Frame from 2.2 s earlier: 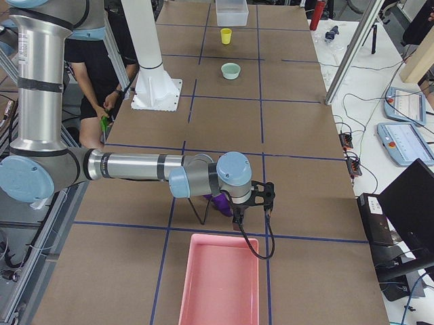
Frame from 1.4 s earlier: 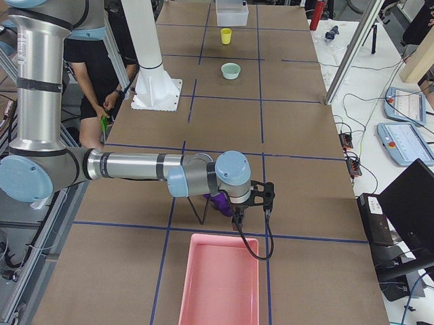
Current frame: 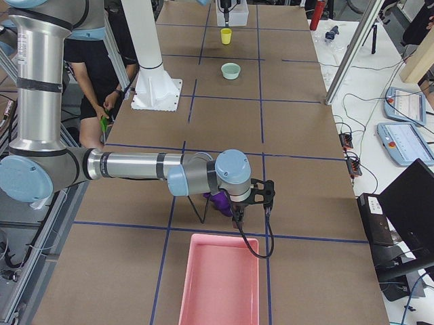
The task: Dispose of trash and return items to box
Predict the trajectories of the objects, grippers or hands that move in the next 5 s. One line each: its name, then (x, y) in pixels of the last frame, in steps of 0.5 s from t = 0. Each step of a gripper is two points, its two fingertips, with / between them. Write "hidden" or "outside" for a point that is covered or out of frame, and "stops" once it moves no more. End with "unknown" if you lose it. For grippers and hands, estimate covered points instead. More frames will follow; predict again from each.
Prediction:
yellow cup: (226, 36) (226, 36) (226, 36) (227, 37) (226, 33) (228, 28) (231, 22) (234, 17) (239, 9) hidden hidden
robot's left gripper: (226, 26)/(226, 30) (225, 29)/(225, 33) (225, 33)/(225, 37) (226, 36)/(226, 36) (225, 33)/(225, 33) (227, 26)/(227, 26) (231, 19)/(231, 19) (233, 16)/(233, 16) (240, 7)/(239, 7) outside outside
robot's right gripper: (244, 198)/(241, 222) (244, 197)/(241, 222) (243, 197)/(240, 221) (245, 193)/(242, 217) (243, 185)/(242, 209) (236, 178)/(234, 200) (226, 176)/(223, 195) (223, 173)/(219, 191) (221, 176)/(217, 193) (219, 180)/(215, 196) (217, 186)/(216, 191)

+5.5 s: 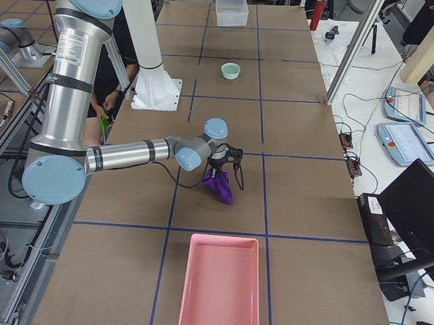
purple cloth: (219, 186) (230, 161) (243, 154) (257, 150) (258, 151) (259, 154) (255, 185) (251, 215) (235, 269) (228, 283) (224, 286)
robot's left gripper: outside outside outside (234, 8)/(234, 9) (232, 12)/(232, 12) (237, 6)/(236, 10) outside (248, 5)/(247, 10) (240, 27)/(241, 31) (235, 41)/(236, 45) (228, 56)/(229, 61)
robot's right gripper: (217, 175)/(217, 176) (229, 149)/(228, 150) (245, 136)/(245, 137) (253, 136)/(253, 137) (254, 136)/(254, 137) (255, 138)/(255, 139) (256, 153)/(256, 154) (247, 200)/(247, 202) (231, 260)/(231, 262) (223, 254)/(224, 272) (225, 235)/(228, 263)

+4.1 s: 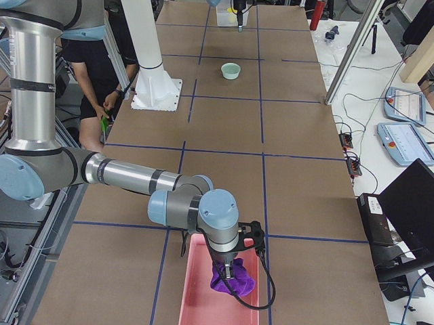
purple cloth: (232, 280) (227, 284) (224, 286) stops
pale green bowl: (231, 70) (231, 70) (231, 70) (231, 70) (232, 67) (235, 60) (239, 53) (246, 39) (252, 21) (253, 7) (244, 2)
robot's left gripper: (239, 30)/(239, 34) (234, 43)/(235, 47) (228, 59)/(229, 64) (229, 63)/(231, 70) (229, 66)/(231, 72) (230, 69)/(230, 70) (233, 56)/(233, 57) (245, 38)/(245, 38) (252, 21)/(252, 21) (254, 1)/(254, 1) outside
robot's right gripper: (229, 264)/(229, 267) (222, 250)/(224, 272) (227, 231)/(229, 258) (235, 202)/(235, 227) (236, 192)/(236, 216) (236, 192)/(236, 216) (234, 197)/(234, 221) (238, 193)/(237, 216) (241, 188)/(240, 210) stops

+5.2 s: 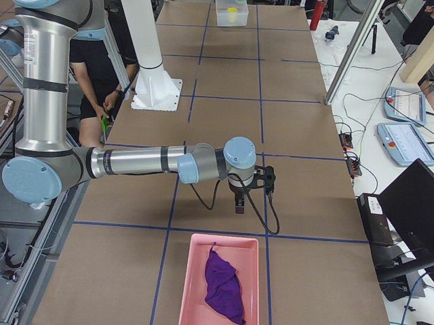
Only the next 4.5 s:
pale green bowl: (241, 0) (236, 0) (234, 5) stops

